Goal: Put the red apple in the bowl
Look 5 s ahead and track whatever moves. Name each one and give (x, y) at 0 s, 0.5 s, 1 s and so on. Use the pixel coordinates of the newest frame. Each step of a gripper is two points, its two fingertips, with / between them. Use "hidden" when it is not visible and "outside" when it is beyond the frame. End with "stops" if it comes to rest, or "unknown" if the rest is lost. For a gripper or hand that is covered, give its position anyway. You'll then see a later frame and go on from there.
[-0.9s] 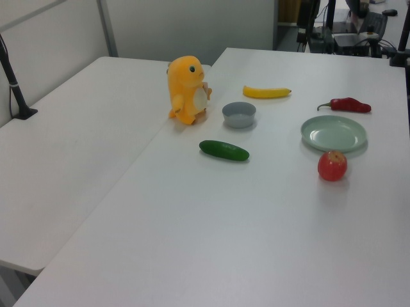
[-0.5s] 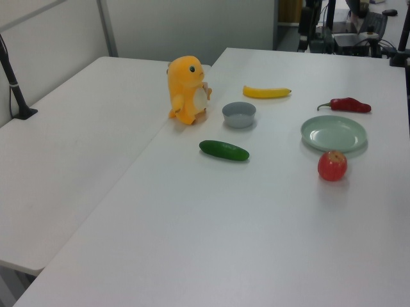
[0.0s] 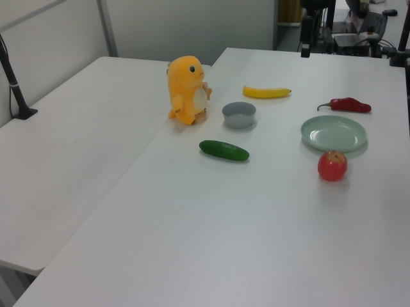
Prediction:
red apple: (332, 166) (332, 166) (332, 166) (332, 166) (332, 169) (333, 170) (333, 170) (329, 163) (309, 128) (278, 97) (253, 86)
gripper: (312, 48)/(305, 58) (315, 60)/(314, 72) (319, 90)/(324, 102) (332, 127)/(341, 141) (333, 157)/(344, 173) (329, 161)/(339, 178) (329, 163)/(339, 178) (326, 160)/(335, 174) (311, 118)/(316, 131) (283, 82)/(282, 91) (253, 84)/(249, 93)

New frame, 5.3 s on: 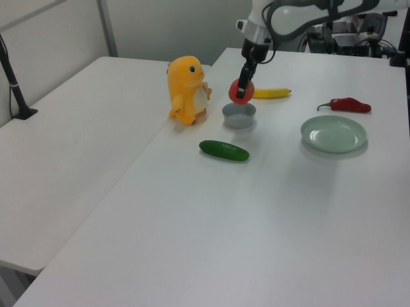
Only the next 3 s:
red apple: (242, 91) (239, 101) (241, 105) (241, 107) (240, 111) stops
gripper: (245, 89)/(240, 97) (243, 97)/(237, 105) (246, 102)/(239, 112) (246, 98)/(239, 110) (246, 79)/(238, 90) (285, 35)/(277, 44) (324, 42)/(318, 53)

